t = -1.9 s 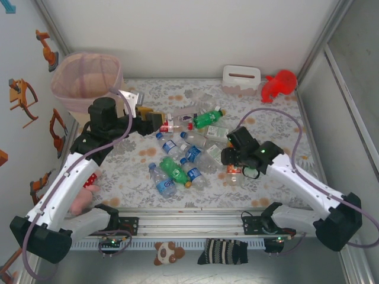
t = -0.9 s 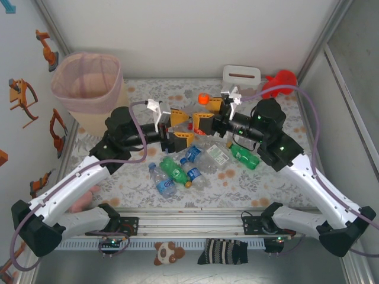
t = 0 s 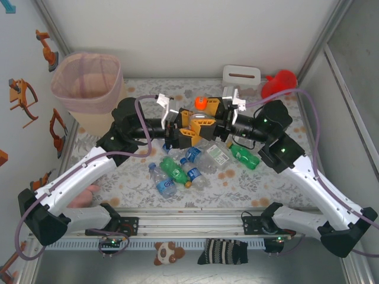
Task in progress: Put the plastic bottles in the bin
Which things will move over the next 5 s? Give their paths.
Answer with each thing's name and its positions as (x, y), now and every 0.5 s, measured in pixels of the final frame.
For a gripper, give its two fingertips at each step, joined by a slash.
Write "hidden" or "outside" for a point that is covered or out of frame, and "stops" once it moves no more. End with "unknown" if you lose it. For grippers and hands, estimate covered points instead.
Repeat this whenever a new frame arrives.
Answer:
clear bottle with orange cap: (198, 122) (197, 123) (164, 98) (119, 73) (108, 77) (102, 83) hidden hidden hidden hidden hidden
robot's left gripper: (201, 123)/(201, 137) (200, 125)/(200, 137) (162, 97)/(170, 107) (109, 72)/(120, 76) (94, 71)/(105, 71) (103, 90)/(112, 91) (112, 104)/(121, 106) (110, 104)/(122, 106) (103, 90)/(117, 92) (95, 74)/(111, 77) (109, 83)/(124, 88)
robot's right gripper: (192, 121)/(196, 107) (194, 124)/(203, 104) (208, 120)/(223, 104) (212, 122)/(229, 110) (215, 124)/(232, 113) (219, 126)/(237, 115) (218, 127)/(236, 116) (220, 128)/(239, 118) (224, 127)/(244, 119) (226, 128)/(247, 122) (230, 132)/(248, 127)

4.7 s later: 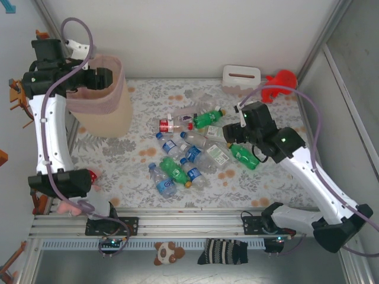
green bottle with yellow cap: (244, 156) (244, 156) (244, 156) (244, 156) (243, 156) (243, 156) (247, 158) (251, 160) (251, 161) (250, 160) (247, 153)
robot's left gripper: (95, 72)/(111, 76) (119, 91)/(132, 96) (136, 109)/(148, 114) (137, 110)/(148, 115) (137, 111)/(149, 116) stops
robot's right gripper: (228, 129)/(248, 124) (230, 137)/(246, 131) (226, 144)/(237, 139) (226, 146)/(234, 141) (227, 148)/(233, 144) (227, 147)/(232, 144) (231, 147)/(236, 144) (243, 148)/(249, 148) (244, 148)/(250, 148) stops

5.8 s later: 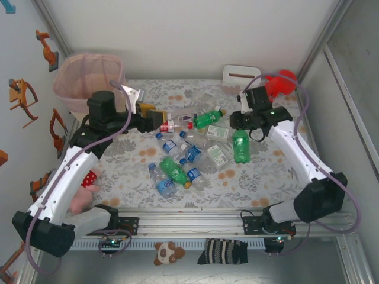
green bottle with yellow cap: (240, 143) (225, 131) (221, 128) (221, 127) (221, 127) (216, 121) (178, 99) (143, 84) (121, 80) (99, 77) (99, 82)
robot's left gripper: (156, 108)/(166, 115) (191, 113)/(200, 123) (217, 118)/(223, 131) (221, 122)/(225, 133) (223, 125)/(225, 134) (220, 125)/(223, 134) (180, 99)/(187, 106) (120, 71)/(130, 71) (93, 69)/(100, 61) (94, 79)/(95, 67) (103, 89)/(103, 76)
robot's right gripper: (233, 121)/(239, 121) (219, 103)/(224, 103) (217, 100)/(222, 99) (219, 99)/(224, 98) (219, 98)/(225, 97) (219, 100)/(233, 98) (234, 104)/(250, 101) (235, 104)/(251, 102) (237, 105)/(253, 103) (239, 106)/(256, 104) (240, 108)/(257, 106)

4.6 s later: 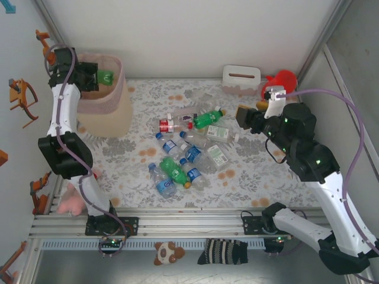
green bottle with yellow cap: (95, 76) (101, 83) (93, 93) (92, 95) hidden hidden hidden hidden hidden hidden hidden
clear bottle with blue cap and red-blue label: (195, 140) (195, 140) (195, 140) (195, 140) (195, 140) (195, 140) (195, 140) (195, 140) (194, 140) (196, 137) (196, 108)
robot's left gripper: (97, 82)/(98, 70) (104, 91)/(104, 77) (105, 91)/(104, 74) (97, 77)/(97, 59) (99, 80)/(107, 67) (108, 105)/(120, 99) (107, 105)/(120, 103) (108, 107)/(121, 105) (109, 108)/(122, 106) (111, 107)/(123, 105) (128, 100)/(139, 98)
robot's right gripper: (240, 107)/(256, 104) (241, 108)/(257, 106) (241, 108)/(258, 106) (239, 112)/(255, 110) (230, 117)/(245, 115) (219, 126)/(233, 124) (206, 136)/(219, 134) (198, 142)/(211, 142) (196, 141)/(206, 142) (199, 138)/(207, 139) (203, 115)/(210, 115)

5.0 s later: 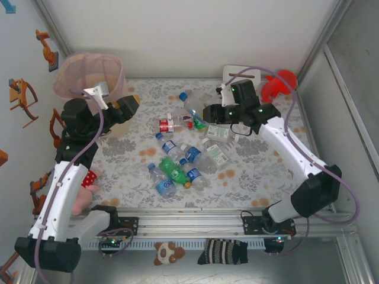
clear bottle with blue cap and red-blue label: (196, 108) (197, 94) (199, 91) (200, 91) (198, 89) (180, 84) (126, 69) (91, 69) (89, 80) (98, 88) (102, 93)
robot's left gripper: (128, 100)/(138, 98) (163, 91)/(176, 88) (184, 87)/(197, 80) (194, 92)/(205, 84) (196, 91)/(204, 84) (176, 84)/(186, 78) (115, 68)/(124, 57) (77, 73)/(82, 59) (83, 86)/(85, 70) (91, 94)/(93, 80) (90, 93)/(92, 77)
robot's right gripper: (203, 116)/(210, 116) (202, 105)/(210, 103) (205, 103)/(214, 100) (205, 104)/(214, 100) (205, 103)/(216, 99) (213, 103)/(230, 96) (221, 106)/(239, 100) (222, 108)/(240, 102) (222, 109)/(240, 104) (223, 110)/(242, 105) (224, 110)/(243, 105)

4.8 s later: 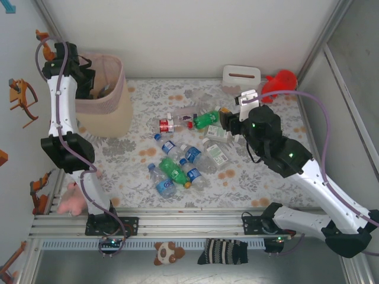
clear square bottle with white cap: (217, 154) (217, 154) (217, 154) (217, 154) (217, 154) (217, 154) (216, 155) (218, 146) (216, 135) (212, 125) (205, 120)
robot's left gripper: (90, 96)/(93, 80) (89, 83)/(92, 66) (96, 75)/(104, 63) (105, 88)/(114, 80) (110, 91)/(119, 84) (109, 92)/(118, 84) (108, 92)/(118, 85) (114, 91)/(123, 86) (144, 89)/(154, 91) (175, 91)/(182, 108) (200, 102)/(199, 127)
robot's right gripper: (224, 109)/(243, 104) (221, 115)/(238, 110) (212, 126)/(227, 120) (205, 133)/(218, 128) (201, 140)/(212, 135) (201, 144)/(209, 140) (201, 145)/(208, 141) (203, 133)/(210, 130) (201, 115)/(209, 112) (200, 101)/(207, 97) (196, 99)/(201, 93)

